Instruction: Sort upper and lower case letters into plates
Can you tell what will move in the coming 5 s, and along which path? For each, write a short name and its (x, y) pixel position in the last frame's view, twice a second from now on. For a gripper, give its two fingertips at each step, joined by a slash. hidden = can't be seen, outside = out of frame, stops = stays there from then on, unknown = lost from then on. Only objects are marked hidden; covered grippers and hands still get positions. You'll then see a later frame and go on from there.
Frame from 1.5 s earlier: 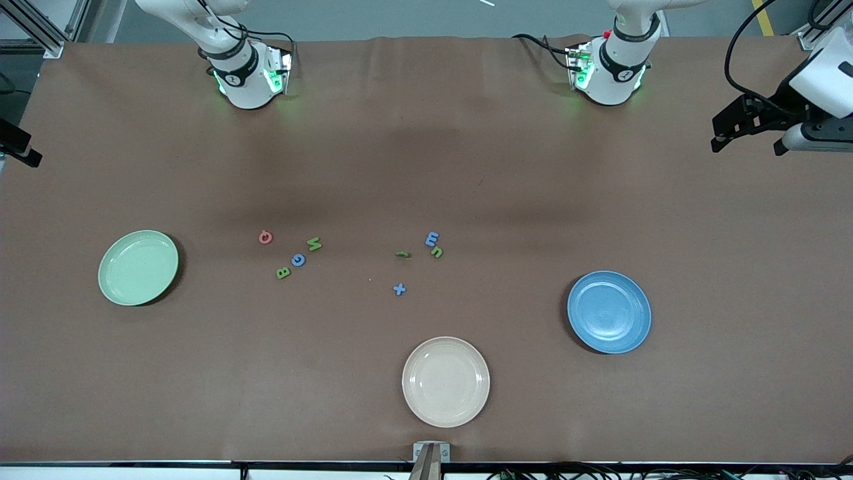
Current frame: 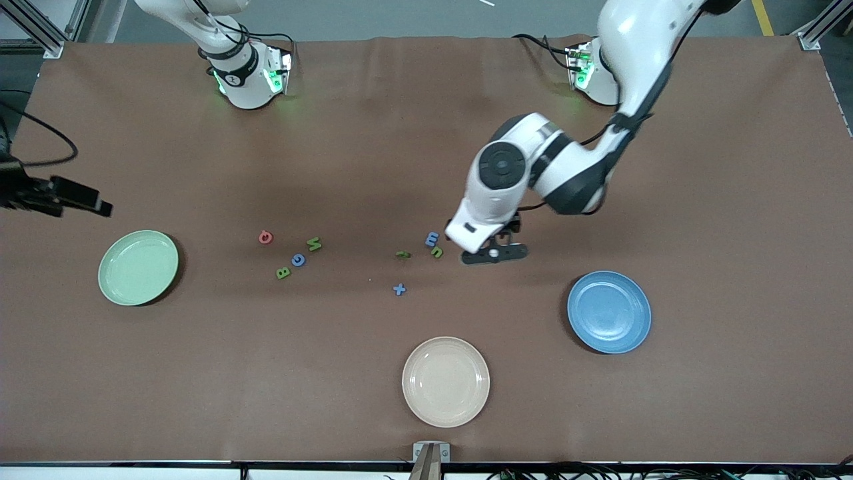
green letter B: (283, 273) (283, 273) (283, 273) (283, 273) (283, 273) (283, 273) (283, 273) hidden hidden (117, 252) (118, 253)
blue letter m: (432, 240) hidden hidden hidden hidden hidden hidden (601, 323) stops
robot's left gripper: (460, 240)/(499, 235) (416, 241)/(448, 239) (417, 240)/(443, 240) (421, 243)/(441, 242) (427, 245)/(437, 244) (507, 277)/(519, 276) (595, 316)/(607, 316) (547, 310)/(578, 310) (448, 265)/(481, 257) (421, 259)/(444, 244) (430, 264)/(447, 248)
robot's right gripper: (67, 213)/(111, 213) (130, 242)/(165, 261) (227, 246)/(254, 273) (245, 256)/(264, 284) (261, 259)/(280, 285) (273, 263)/(288, 283) (280, 266)/(289, 279) (286, 269)/(292, 276) (216, 269)/(224, 275) (118, 250)/(128, 251) (112, 252)/(122, 253)

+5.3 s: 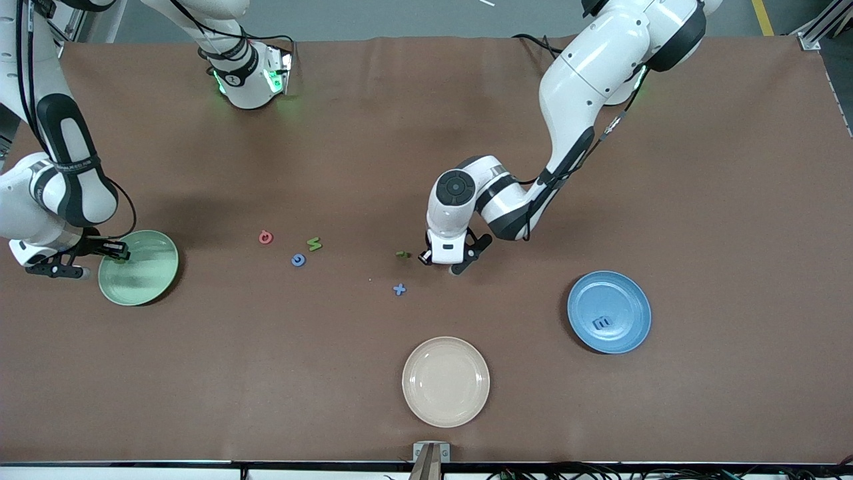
robot's left gripper: (432, 260)/(441, 251) (467, 287)/(475, 280) (585, 317)/(595, 314) (590, 316)/(615, 311) (470, 287)/(502, 276) (413, 276)/(435, 263) (394, 259)/(411, 244) (401, 259)/(409, 252) (404, 264)/(406, 261) (505, 319)/(508, 316) (589, 314)/(593, 313)
robot's right gripper: (118, 255)/(127, 256) (117, 257)/(135, 258) (161, 246)/(191, 261) (240, 249)/(266, 270) (272, 254)/(295, 275) (284, 255)/(300, 271) (293, 252)/(307, 266) (296, 253)/(306, 263) (297, 254)/(305, 262) (240, 247)/(250, 254) (163, 238)/(174, 243)

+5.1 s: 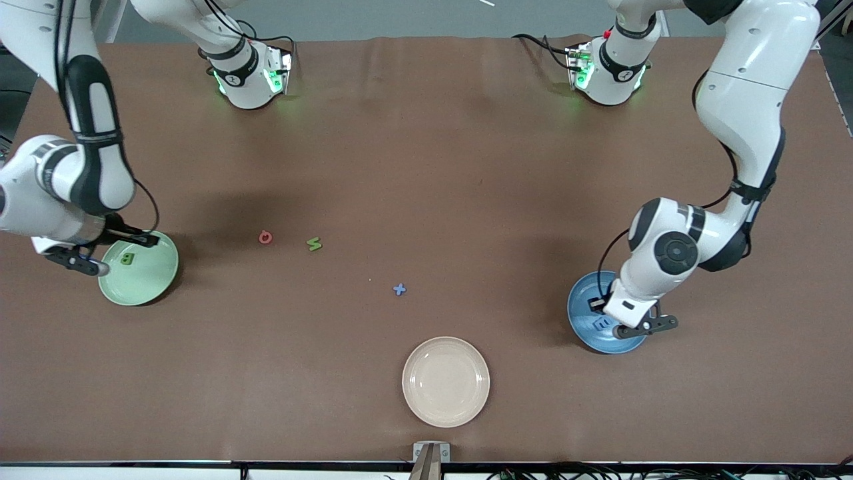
blue letter x: (399, 289) (399, 289) (399, 289) (399, 289) (399, 289) (399, 289) (399, 289) (397, 289) (421, 310) (512, 328) hidden
robot's left gripper: (604, 312)/(607, 311) (569, 303)/(595, 300) (460, 266)/(496, 274) (397, 265)/(425, 285) (387, 279)/(408, 300) (391, 285)/(407, 301) (392, 286)/(406, 300) (389, 284)/(397, 293) (413, 310)/(420, 316) (507, 329)/(515, 334) (605, 320)/(613, 324)
robot's right gripper: (144, 237)/(155, 241) (130, 238)/(141, 241) (144, 245)/(155, 248) (142, 242)/(167, 250) (207, 235)/(232, 257) (278, 235)/(296, 262) (297, 237)/(312, 263) (308, 235)/(322, 255) (311, 231)/(324, 249) (314, 237)/(321, 247) (312, 236)/(318, 245)

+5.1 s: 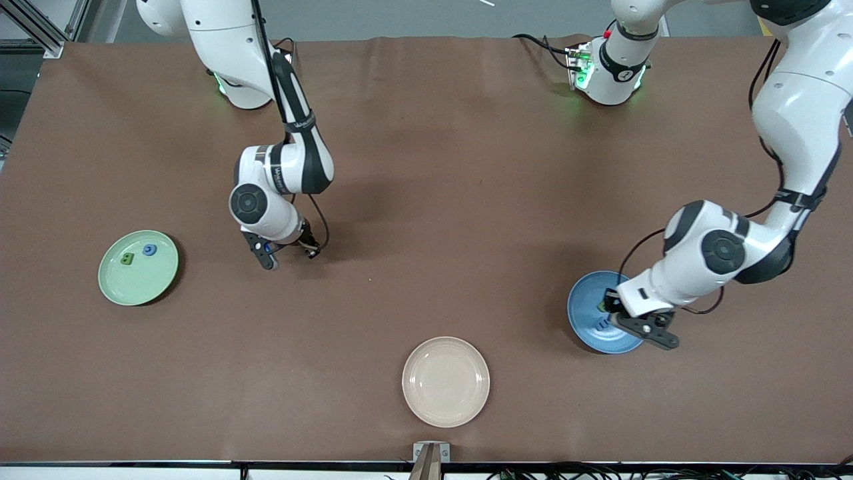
robot's left gripper: (612, 319)/(621, 323) (620, 306)/(648, 314) (645, 286)/(693, 289) (692, 250)/(749, 247) (670, 226)/(725, 221) (704, 180)/(764, 173) (717, 168)/(773, 163) stops
robot's right gripper: (308, 235)/(314, 245) (219, 235)/(227, 243) (143, 237)/(154, 242) (147, 250)/(157, 255) (151, 256)/(162, 261) (159, 247)/(188, 258) (216, 238)/(247, 245) (238, 237)/(270, 243) (237, 240)/(269, 245) (248, 238)/(278, 243) (258, 238)/(274, 241)

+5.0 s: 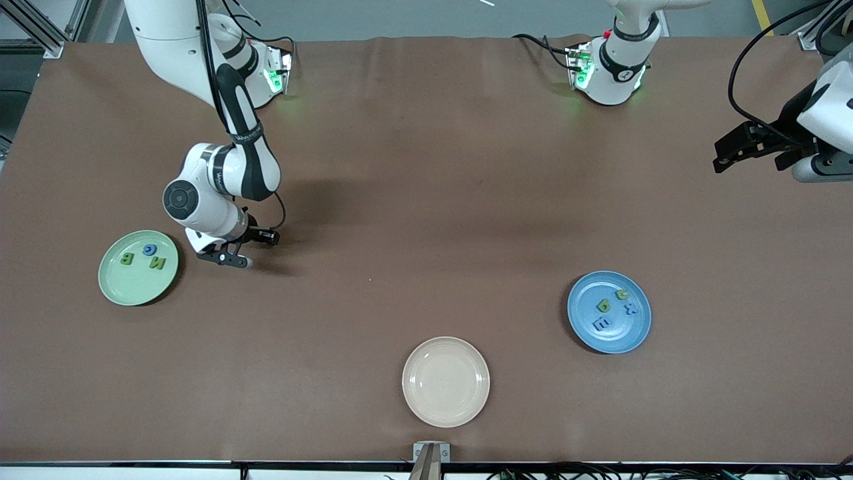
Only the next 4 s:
robot's right gripper: (258, 238)/(274, 241) (261, 237)/(273, 239) (186, 249)/(199, 249) (122, 258)/(136, 257) (122, 276)/(136, 275) (117, 280)/(141, 277) (108, 267)/(144, 267) (106, 226)/(148, 233) (63, 196)/(112, 202)

